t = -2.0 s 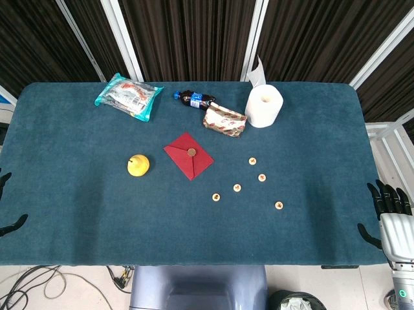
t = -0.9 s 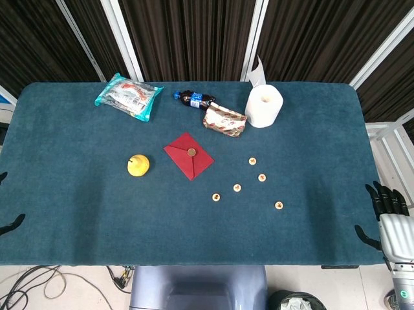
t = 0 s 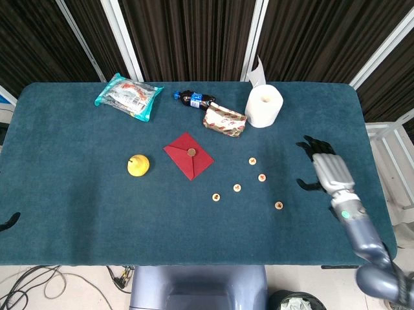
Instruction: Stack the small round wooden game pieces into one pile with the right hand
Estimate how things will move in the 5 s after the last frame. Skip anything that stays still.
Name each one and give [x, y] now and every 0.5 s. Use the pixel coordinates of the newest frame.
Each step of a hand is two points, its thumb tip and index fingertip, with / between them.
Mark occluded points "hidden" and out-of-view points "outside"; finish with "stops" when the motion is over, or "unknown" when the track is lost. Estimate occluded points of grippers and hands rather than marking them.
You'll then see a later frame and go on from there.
left robot hand: [19, 213]/[0, 172] [20, 214]/[1, 172] [25, 215]/[8, 174] [25, 216]/[8, 174] [24, 216]/[6, 174] [22, 215]/[4, 174] [20, 214]/[2, 174] stops
right robot hand: [298, 180]/[297, 143] [263, 168]/[263, 141] [256, 169]/[257, 149] [252, 168]/[254, 151] [252, 166]/[254, 154] [250, 167]/[252, 156] [249, 166]/[251, 156] [251, 166]/[253, 157] [253, 166]/[254, 158] [250, 165]/[252, 157] [256, 164]/[257, 156]

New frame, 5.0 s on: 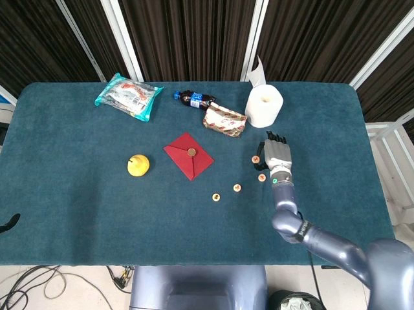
round wooden game piece: [256, 160] [262, 176] [261, 176] [263, 176] [263, 175] [263, 174] [263, 175] [263, 176] [263, 177] [263, 177] hidden
right robot hand: [256, 164]/[257, 156] [262, 181]/[264, 172] [262, 181]/[263, 172] [264, 181]/[265, 172] [264, 180]/[265, 171] [265, 180]/[266, 171] [265, 181]/[266, 172] [264, 181]/[265, 172] [263, 182]/[264, 171] [260, 186]/[259, 169] [264, 200]/[261, 182]

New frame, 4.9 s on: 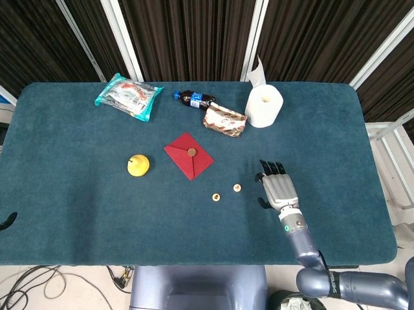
round wooden game piece: hidden [279, 205] [279, 205] [279, 205] [279, 205] [279, 205] [279, 206] [278, 205] [267, 188] [256, 176] [258, 175]
right robot hand: [260, 199]/[256, 180] [282, 206]/[280, 187] [282, 209]/[281, 192] [278, 209]/[278, 194] [279, 211]/[279, 198] [280, 211]/[280, 200] [279, 212]/[279, 202] [279, 210]/[279, 200] [267, 193]/[268, 184] [256, 181]/[256, 172] [258, 180]/[258, 171]

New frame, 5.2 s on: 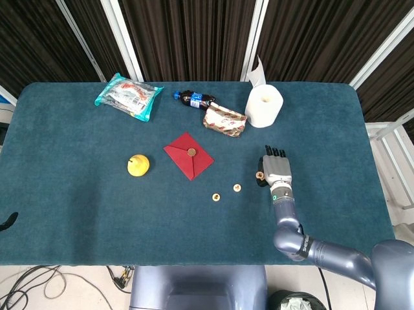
right robot hand: [259, 180]/[261, 171] [262, 181]/[264, 171] [263, 181]/[265, 171] [261, 181]/[263, 169] [250, 186]/[248, 171] [242, 197]/[240, 181] [241, 192]/[239, 177] [240, 193]/[239, 178] [239, 194]/[238, 183] stops

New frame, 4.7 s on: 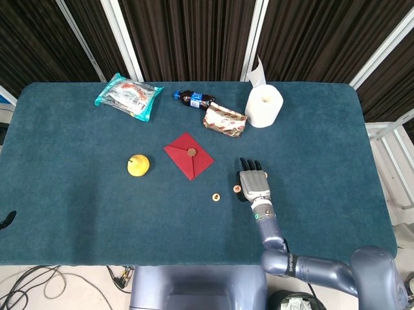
round wooden game piece: [237, 189] [237, 188] [249, 180] [259, 177] [263, 175] stops
right robot hand: [239, 194]/[238, 184] [239, 192]/[238, 183] [250, 185]/[250, 176] [260, 182]/[261, 172] [265, 180]/[265, 170] [263, 180]/[265, 170] [264, 179]/[264, 170] [263, 180]/[263, 169] [257, 181]/[257, 169] stops

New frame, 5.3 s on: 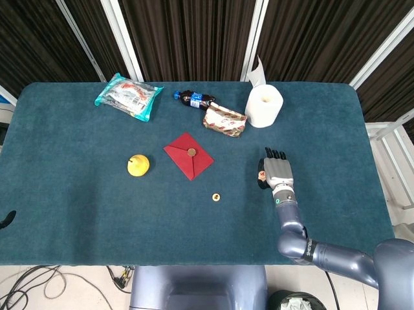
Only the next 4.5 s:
right robot hand: [259, 181]/[260, 171] [256, 183]/[256, 171] [245, 191]/[243, 175] [234, 200]/[230, 182] [224, 203]/[220, 185] [219, 206]/[215, 191] [217, 203]/[215, 191] stops

